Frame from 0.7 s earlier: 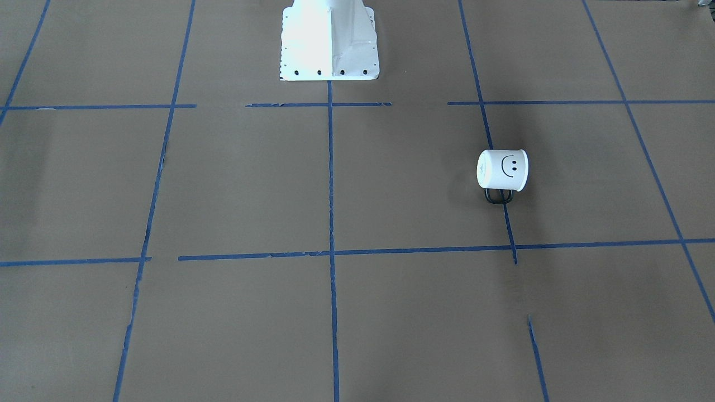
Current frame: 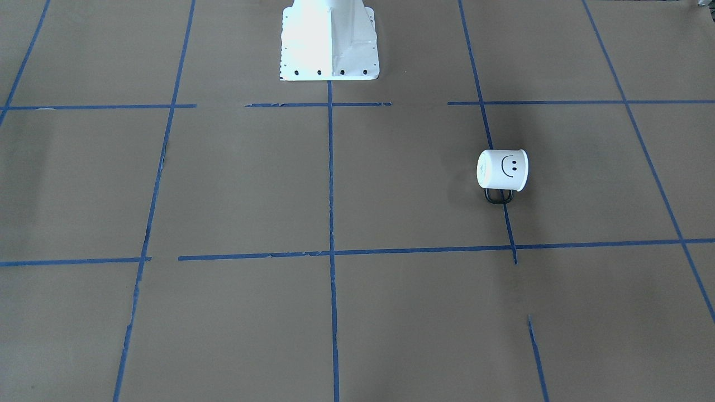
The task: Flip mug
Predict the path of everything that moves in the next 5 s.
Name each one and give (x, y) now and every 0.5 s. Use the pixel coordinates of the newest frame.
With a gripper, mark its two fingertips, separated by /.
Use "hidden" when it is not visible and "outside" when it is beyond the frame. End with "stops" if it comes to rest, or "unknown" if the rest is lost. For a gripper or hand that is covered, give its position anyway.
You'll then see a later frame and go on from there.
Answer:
white smiley mug with black handle: (502, 172) (501, 171) (500, 170) (499, 169) (500, 169) (500, 169) (493, 168) (486, 167) (473, 164) (406, 171) (344, 177)
robot's left gripper: outside outside/(688, 177) (594, 184)/(563, 176) (522, 158)/(504, 141) (524, 171)/(509, 153) (507, 167)/(497, 146) (490, 150)/(488, 141) (483, 154)/(482, 152) (466, 152)/(465, 151) (390, 156)/(388, 157) (326, 170)/(323, 171)

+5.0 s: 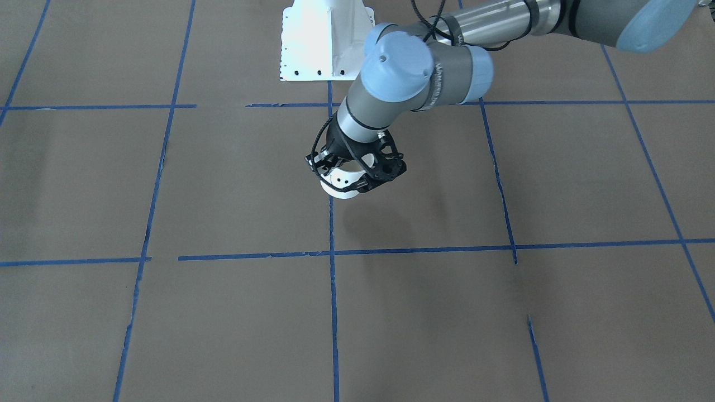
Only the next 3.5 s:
white smiley mug with black handle: (344, 178) (338, 173) (332, 169) stops
robot's left gripper: (327, 169)/(325, 170) (316, 166)/(314, 167) (334, 156)/(309, 164) (443, 173)/(400, 171) (638, 203)/(589, 190) outside outside outside

